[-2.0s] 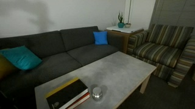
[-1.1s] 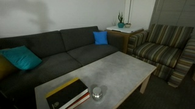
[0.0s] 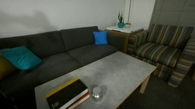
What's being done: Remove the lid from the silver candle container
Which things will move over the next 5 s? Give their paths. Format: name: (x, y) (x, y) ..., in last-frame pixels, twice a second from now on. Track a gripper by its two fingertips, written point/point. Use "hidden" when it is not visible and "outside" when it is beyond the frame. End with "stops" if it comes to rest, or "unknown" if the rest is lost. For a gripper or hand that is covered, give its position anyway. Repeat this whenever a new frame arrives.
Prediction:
gripper: outside outside outside (54, 27)/(44, 24) (57, 38)/(47, 32) (66, 55)/(56, 48) (69, 79)/(60, 69) (70, 78)/(61, 68) (72, 75)/(62, 66) (87, 73)/(78, 65) (93, 81)/(85, 73)

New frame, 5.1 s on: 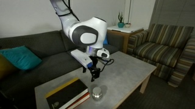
gripper: (93, 81)/(85, 73) (93, 80)/(85, 72) (97, 85)/(89, 78) (102, 91)/(94, 84) (101, 93)/(93, 86) (101, 94)/(93, 87) (100, 95)/(94, 89) (100, 94)/(95, 89) (100, 93)/(95, 88) (101, 90)/(95, 86) (100, 91)/(94, 86)

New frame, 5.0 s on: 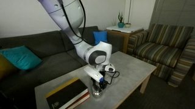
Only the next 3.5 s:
silver lid: (97, 88) (95, 92) (95, 96) (96, 99) (96, 103) stops
silver candle container: (97, 92) (95, 95) (95, 98) (95, 102) (96, 105) stops
gripper: (100, 91)/(94, 86) (99, 98)/(93, 92) (96, 105)/(91, 98) (98, 106)/(93, 99) outside/(95, 102) outside/(95, 102) outside/(95, 99) (101, 106)/(96, 96)

